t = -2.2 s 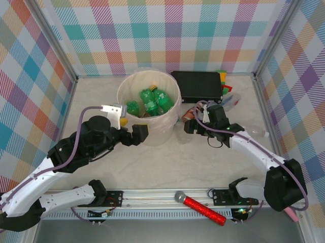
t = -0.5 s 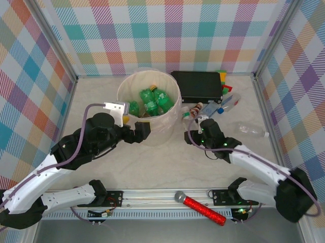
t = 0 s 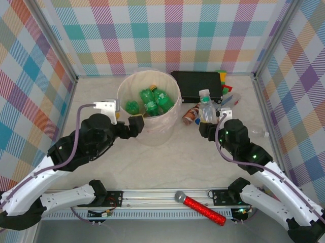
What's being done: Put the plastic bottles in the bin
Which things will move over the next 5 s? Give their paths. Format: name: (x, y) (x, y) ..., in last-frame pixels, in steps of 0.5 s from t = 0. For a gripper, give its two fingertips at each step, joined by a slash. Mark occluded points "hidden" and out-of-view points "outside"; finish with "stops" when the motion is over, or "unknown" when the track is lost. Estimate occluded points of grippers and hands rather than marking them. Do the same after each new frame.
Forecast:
clear bottle with green label: (207, 110) (192, 85) (161, 86) (150, 111) stops
bluish bottle with blue cap: (208, 112) (208, 112) (208, 112) (208, 112) (208, 112) (208, 112) (208, 112) (208, 112) (209, 116) (211, 123) (212, 128)
robot's left gripper: (120, 114)/(140, 116) (105, 112)/(127, 111) (101, 113)/(123, 113) (99, 114)/(121, 114) (111, 115)/(133, 117) (135, 111)/(155, 117) (138, 112)/(158, 119) (132, 117)/(150, 124) (130, 118)/(149, 125) (131, 118)/(150, 125) (127, 118)/(146, 125)
robot's right gripper: (202, 122)/(213, 121) (188, 99)/(199, 96) (157, 93)/(168, 87) (147, 96)/(164, 87) (165, 96)/(184, 89) (203, 92)/(221, 97) (210, 99)/(221, 106) (207, 104)/(218, 111) (209, 115)/(217, 120) (206, 124)/(218, 130) (210, 123)/(219, 127)

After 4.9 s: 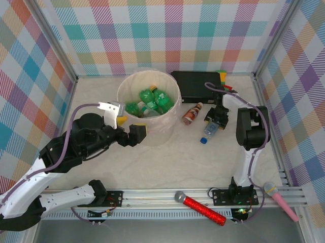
bluish bottle with blue cap: (212, 129) (212, 118) (202, 96) (174, 81) (157, 84) (154, 94) (157, 104) stops
robot's left gripper: (127, 118)/(146, 125) (126, 117)/(145, 124) (117, 113)/(138, 116) (101, 111)/(122, 111) (103, 111)/(124, 111) (103, 111)/(124, 112) (104, 112)/(125, 112) (124, 113)/(144, 117) (132, 115)/(151, 121) (128, 114)/(147, 119) (126, 113)/(146, 118)
robot's right gripper: (209, 123)/(219, 127) (213, 110)/(222, 115) (203, 82)/(214, 84) (165, 64)/(176, 60) (144, 64)/(154, 59) (134, 70)/(153, 60) (141, 67)/(161, 58) (176, 71)/(196, 71) (202, 86)/(219, 93) (197, 98)/(212, 106) (193, 101)/(206, 108)

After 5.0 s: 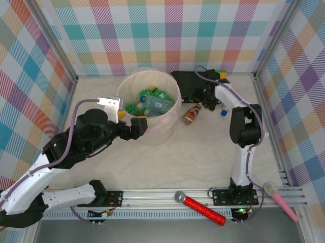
brown drink bottle: (192, 114) (198, 119) (200, 121) (200, 121) (202, 119) (210, 100) (199, 81) (164, 76) (136, 76) (138, 91) (139, 93)
robot's left gripper: (125, 113)/(145, 118) (124, 114)/(144, 119) (123, 115)/(143, 120) (122, 115)/(142, 120) (122, 115)/(142, 120) (123, 114)/(143, 119) (120, 112)/(141, 116) (99, 110)/(121, 111) (92, 115)/(114, 114) (87, 116)/(109, 115) (96, 115)/(118, 116)
robot's right gripper: (193, 101)/(206, 108) (194, 113)/(206, 118) (200, 111)/(209, 115) (201, 111)/(208, 115) (204, 110)/(209, 112) (213, 88)/(219, 91) (203, 66)/(209, 68) (167, 57)/(174, 56) (129, 64)/(136, 61) (123, 74)/(138, 66) (133, 72)/(153, 62)

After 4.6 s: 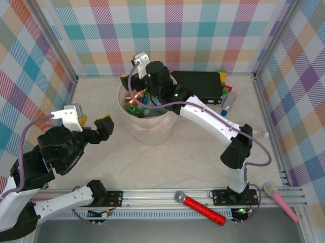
clear bottle with white cap: (251, 131) (251, 131) (251, 131) (251, 131) (251, 131) (251, 130) (250, 130) (249, 129) (235, 127) (217, 132) (210, 136)
robot's left gripper: (88, 116)/(110, 115) (100, 115)/(122, 116) (112, 116)/(133, 120) (119, 118)/(139, 125) (118, 119)/(137, 126) (118, 119)/(138, 126) (120, 118)/(140, 126) (120, 118)/(140, 126) (120, 118)/(140, 126) (113, 117)/(134, 124) (114, 118)/(134, 124)
robot's right gripper: (124, 75)/(140, 67) (137, 72)/(158, 63) (195, 81)/(216, 84) (239, 100)/(254, 113) (259, 118)/(266, 134) (260, 127)/(264, 139) (259, 129)/(263, 141) (260, 129)/(262, 136) (254, 114)/(257, 122) (248, 90)/(252, 96) (220, 108)/(230, 116)

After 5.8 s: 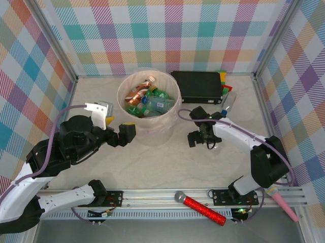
clear bottle with white cap: (211, 139) (213, 138) (212, 138) (211, 137) (210, 132) (209, 115) (201, 94) (173, 90) (156, 97) (152, 104) (151, 106)
robot's right gripper: (194, 144)/(212, 140) (199, 135)/(216, 131) (202, 129)/(215, 127) (204, 125)/(212, 125) (207, 122)/(210, 122) (213, 98)/(217, 98) (206, 69)/(211, 69) (166, 65)/(170, 63) (148, 82)/(152, 80) (148, 92)/(152, 89) (148, 95)/(151, 93)

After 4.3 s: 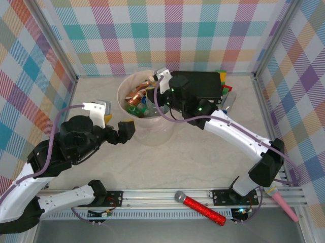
clear bottle with white cap: (153, 103) (152, 105) (151, 107) (147, 109) (143, 112) stops
robot's left gripper: (113, 115)/(134, 121) (112, 115)/(133, 120) (111, 115)/(132, 120) (110, 115)/(131, 120) (109, 116)/(130, 120) (109, 116)/(130, 121) (126, 118)/(146, 125) (143, 112)/(162, 120) (147, 109)/(166, 118) stops
robot's right gripper: (148, 90)/(152, 87) (149, 95)/(153, 92) (145, 96)/(149, 94) (147, 101)/(159, 93) (145, 92)/(156, 85) (147, 98)/(160, 90) (192, 84)/(212, 85) (223, 96)/(236, 103) (223, 107)/(232, 113) (221, 111)/(229, 116) (223, 111)/(226, 114)

